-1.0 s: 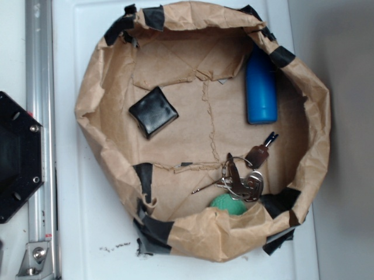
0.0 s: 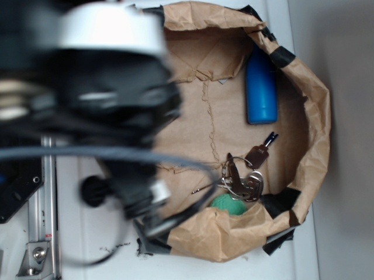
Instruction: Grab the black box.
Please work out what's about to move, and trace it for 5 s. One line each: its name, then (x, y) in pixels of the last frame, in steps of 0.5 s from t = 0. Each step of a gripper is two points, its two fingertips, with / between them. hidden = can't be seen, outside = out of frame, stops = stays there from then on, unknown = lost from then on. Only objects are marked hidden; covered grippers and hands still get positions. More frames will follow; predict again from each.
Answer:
robot gripper: (143, 195)/(108, 96) (187, 163)/(155, 82) (196, 149)/(167, 75) (179, 144)/(152, 77) (161, 139)/(137, 80) (164, 141)/(142, 86) (172, 143)/(152, 96) (179, 145)/(162, 105) (180, 147)/(164, 112) (166, 136)/(150, 100) (202, 135)/(187, 98)

